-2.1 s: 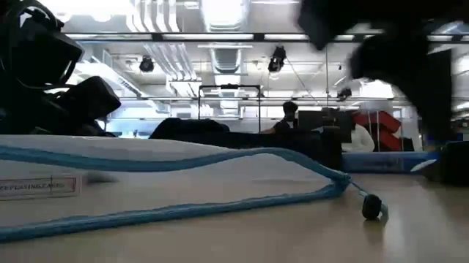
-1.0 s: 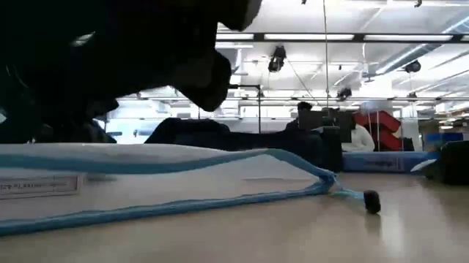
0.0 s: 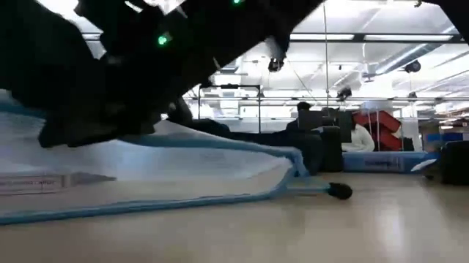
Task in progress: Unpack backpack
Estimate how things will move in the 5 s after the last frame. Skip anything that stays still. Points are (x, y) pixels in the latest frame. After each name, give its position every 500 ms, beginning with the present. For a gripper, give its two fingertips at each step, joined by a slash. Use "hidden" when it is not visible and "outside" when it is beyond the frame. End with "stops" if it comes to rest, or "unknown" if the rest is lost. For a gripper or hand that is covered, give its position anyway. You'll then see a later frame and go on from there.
white mesh pouch with blue zipper: (121, 162) (110, 162) (110, 159) (113, 171) (121, 184) (119, 180) (114, 164) (118, 174) (121, 181) (122, 175) (130, 168)
playing card box: (26, 183) (42, 184) (67, 187) (94, 186) (152, 183) (146, 183) (121, 186) (122, 185) (125, 186) (128, 186) (141, 190)
left gripper: (103, 142)/(111, 139) (99, 151)/(108, 148) (99, 156)/(108, 153) (100, 163)/(108, 159) (101, 168)/(110, 164) (101, 168)/(110, 164) (101, 168)/(110, 164) (101, 168)/(110, 164) (106, 168)/(115, 164) (123, 166)/(134, 162) (131, 162)/(144, 159)
right gripper: (42, 146)/(73, 145) (78, 165)/(97, 159) (93, 171)/(109, 162) (92, 169)/(108, 163) (143, 162)/(153, 158) (214, 174)/(214, 167) (148, 142)/(143, 134) (149, 157)/(145, 150) (187, 176)/(182, 170) (171, 181)/(168, 174) (135, 154)/(130, 147)

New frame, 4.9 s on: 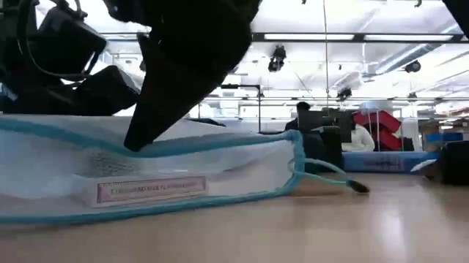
white mesh pouch with blue zipper: (128, 167) (136, 172) (136, 174) (134, 176) (129, 177) (127, 180) (136, 173) (144, 163) (148, 175) (150, 180) (145, 171)
playing card box: (141, 190) (142, 189) (144, 190) (145, 190) (145, 189) (152, 188) (172, 185) (179, 173) (184, 188) (186, 194) (176, 195)
left gripper: (130, 162)/(143, 159) (136, 161)/(148, 157) (136, 161)/(148, 157) (136, 161)/(149, 157) (140, 162)/(154, 158) (150, 163)/(164, 159) (159, 163)/(172, 158) (164, 163)/(178, 158) (180, 168)/(196, 160) (187, 169)/(204, 161) (176, 168)/(193, 161)
right gripper: (133, 152)/(128, 145) (141, 163)/(136, 156) (194, 184)/(184, 166) (230, 200)/(218, 173) (206, 198)/(193, 172) (195, 197)/(181, 170) (197, 193)/(185, 165) (183, 171)/(176, 148) (163, 159)/(152, 148) (77, 163)/(53, 153) (106, 173)/(91, 164)

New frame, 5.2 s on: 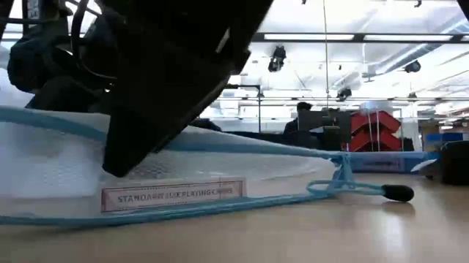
white mesh pouch with blue zipper: (143, 168) (138, 159) (132, 150) (130, 146) (136, 166) (124, 172) (99, 168) (106, 186) stops
playing card box: (172, 195) (181, 194) (189, 192) (198, 177) (211, 103) (262, 81) (339, 95) (358, 177) (368, 177) (380, 179) (385, 178)
left gripper: (172, 168)/(189, 161) (172, 166)/(188, 159) (172, 164)/(187, 158) (173, 162)/(187, 156) (175, 158)/(187, 154) (151, 154)/(161, 151) (110, 150)/(119, 146) (0, 79)/(15, 69) (46, 94)/(61, 94) (116, 111)/(123, 107) (72, 125)/(76, 119)
right gripper: (117, 177)/(106, 168) (151, 187)/(137, 173) (185, 197)/(168, 178) (216, 188)/(195, 167) (234, 108)/(207, 87) (280, 86)/(257, 68) (344, 103)/(331, 89) (361, 190)/(357, 179) (371, 189)/(363, 176) (388, 191)/(369, 173) (401, 191)/(370, 170)

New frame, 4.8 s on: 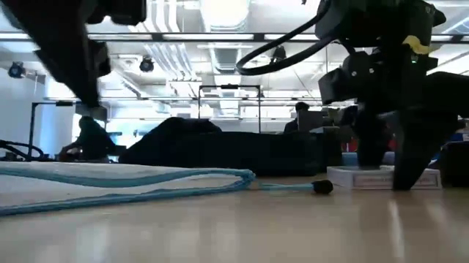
white mesh pouch with blue zipper: (106, 186) (104, 186) (103, 186) (103, 186) (102, 182) (100, 163) (108, 136) (132, 124) (132, 141) (141, 141) (143, 147)
playing card box: (384, 178) (386, 178) (388, 178) (388, 178) (388, 178) (384, 177) (353, 137) (282, 106) (233, 169) (221, 179) (209, 179)
left gripper: (92, 111)/(98, 108) (41, 145)/(44, 135) (0, 172)/(0, 157) (0, 180)/(12, 164) (8, 190)/(25, 172) (47, 147)/(57, 139) (104, 100)/(110, 98) (161, 81)/(167, 77) (162, 99)/(168, 95) (169, 101)/(174, 97) (168, 115)/(173, 110)
right gripper: (401, 191)/(369, 169) (402, 191)/(371, 171) (403, 191)/(374, 173) (403, 191)/(376, 174) (403, 191)/(375, 173) (401, 190)/(369, 171) (376, 153)/(344, 129) (298, 118)/(273, 86) (229, 158)/(229, 133) (288, 115)/(283, 116) (436, 126)/(435, 121)

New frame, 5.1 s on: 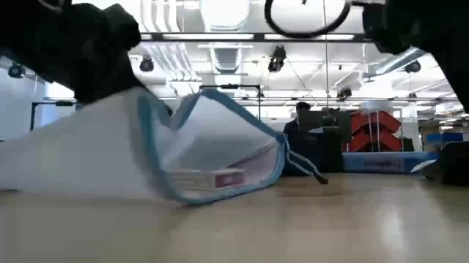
white mesh pouch with blue zipper: (143, 149) (158, 142) (158, 145) (158, 143) (160, 134) (160, 135) (158, 144) (152, 142) (143, 133) (147, 146) (147, 146)
playing card box: (207, 179) (224, 177) (223, 177) (224, 177) (239, 177) (240, 178) (227, 179) (211, 178) (194, 175) (189, 176) (189, 176)
pale blue-white charger: hidden hidden hidden (397, 148) (301, 153) (259, 159) (247, 159) hidden hidden (226, 166) (226, 166)
left gripper: (167, 118)/(172, 113) (187, 121)/(192, 116) (187, 124)/(192, 119) (188, 119)/(193, 114) (187, 104)/(192, 99) (186, 104)/(192, 98) (184, 111)/(191, 105) (182, 112)/(189, 107) (180, 110)/(185, 104) (180, 118)/(186, 112) (180, 118)/(186, 113)
right gripper: (468, 131)/(468, 124) (468, 167)/(468, 156) (452, 173)/(458, 163) (379, 161)/(392, 149) (284, 156)/(282, 144) (251, 149)/(238, 138) (259, 159)/(256, 150) (245, 164)/(247, 155) (216, 164)/(220, 155) (346, 114)/(343, 107) outside

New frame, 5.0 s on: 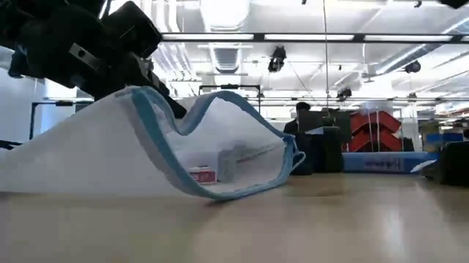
white mesh pouch with blue zipper: (147, 146) (147, 148) (147, 148) (142, 144) (135, 138) (134, 133) (138, 140) (131, 133) (130, 137) (129, 141) (128, 143)
playing card box: (189, 176) (189, 176) (189, 176) hidden hidden hidden (185, 175) hidden hidden hidden (176, 175)
pale blue-white charger: (226, 166) (226, 166) (226, 166) hidden hidden hidden (228, 167) hidden hidden hidden (202, 166)
left gripper: (180, 118)/(186, 113) (180, 120)/(186, 114) (180, 120)/(186, 114) (176, 116)/(183, 110) (171, 109)/(177, 103) (168, 108)/(173, 102) (170, 110)/(176, 104) (167, 109)/(172, 103) (165, 111)/(171, 105) (164, 113)/(169, 106) (163, 114)/(169, 107)
right gripper: outside outside outside outside (189, 169)/(183, 157) (209, 149)/(217, 140) (218, 148)/(243, 142) (183, 160)/(199, 154) (183, 150)/(203, 147) (183, 140)/(206, 140) (183, 134)/(208, 135)

